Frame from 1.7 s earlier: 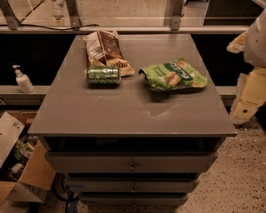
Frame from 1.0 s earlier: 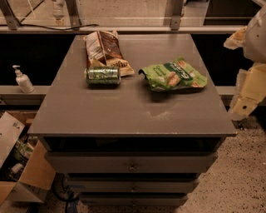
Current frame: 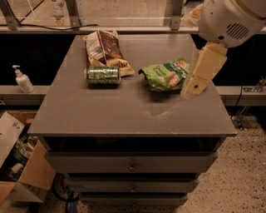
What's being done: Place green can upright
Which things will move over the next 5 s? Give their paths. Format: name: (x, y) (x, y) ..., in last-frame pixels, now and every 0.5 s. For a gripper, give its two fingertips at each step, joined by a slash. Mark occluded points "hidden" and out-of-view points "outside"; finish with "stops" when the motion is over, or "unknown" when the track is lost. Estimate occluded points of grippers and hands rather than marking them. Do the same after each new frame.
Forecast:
green can: (103, 75) (103, 75) (103, 75) (103, 75) (103, 75) (103, 75) (103, 75) (103, 76) (103, 73) (105, 67) (107, 67)
robot gripper: (186, 96)/(182, 22) (172, 98)/(171, 26) (151, 100)/(153, 33) (128, 101)/(132, 41) (115, 101)/(119, 48) (106, 102)/(110, 53) (103, 103)/(106, 57) (102, 97)/(104, 63) (104, 85)/(105, 70) (106, 80)/(107, 65) (108, 79)/(110, 64)

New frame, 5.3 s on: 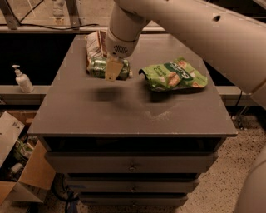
green can: (109, 68) (107, 69) (100, 70) (97, 72) (94, 73) (92, 74) (92, 73) (92, 74) (93, 79) (98, 81) (102, 83)
robot gripper: (110, 81)/(111, 65) (107, 81)/(108, 66) (98, 82)/(101, 67) (93, 82)/(97, 67) (88, 83)/(93, 68) (84, 83)/(91, 68) (85, 82)/(91, 67) (84, 83)/(91, 67) (85, 87)/(91, 72) (89, 89)/(95, 73) (93, 91)/(99, 75)

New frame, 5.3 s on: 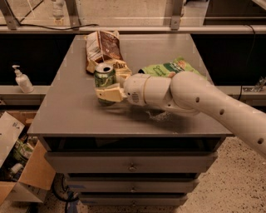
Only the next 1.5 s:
robot gripper: (96, 93)/(101, 77) (96, 93)/(101, 77) (96, 93)/(101, 77) (98, 102)/(108, 75)

